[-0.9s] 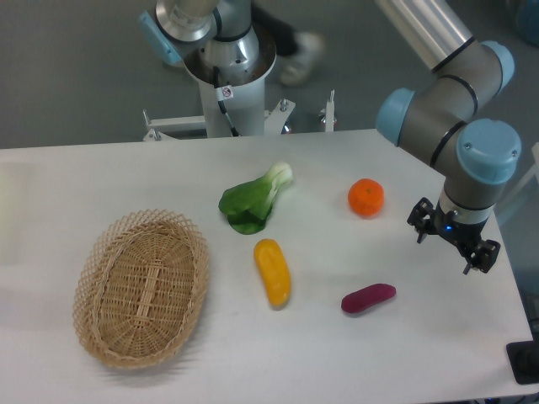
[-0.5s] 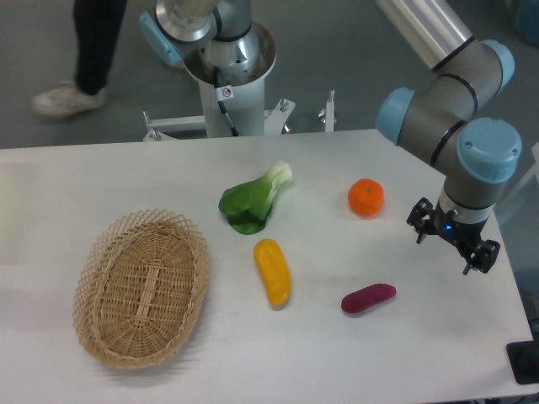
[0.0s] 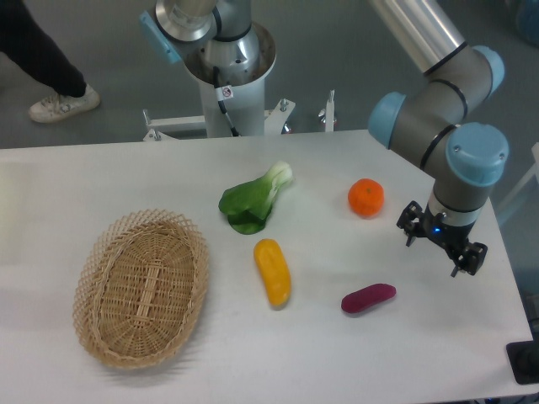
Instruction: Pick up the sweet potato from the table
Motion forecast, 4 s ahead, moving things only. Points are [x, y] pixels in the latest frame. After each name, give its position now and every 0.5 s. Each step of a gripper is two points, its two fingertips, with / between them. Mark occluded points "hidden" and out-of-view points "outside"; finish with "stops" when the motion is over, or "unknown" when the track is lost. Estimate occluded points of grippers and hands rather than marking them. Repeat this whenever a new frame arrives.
purple sweet potato: [368, 298] [368, 298] [368, 298] [368, 298] [371, 296] [384, 290] [417, 275] [447, 268] [456, 265]
gripper: [457, 272]/[415, 244] [416, 283]/[378, 254] [385, 309]/[351, 278] [369, 315]/[340, 286] [361, 308]/[351, 299] [372, 300]/[367, 296] [406, 285]/[400, 281] [438, 279]/[431, 275] [448, 277]/[441, 273]

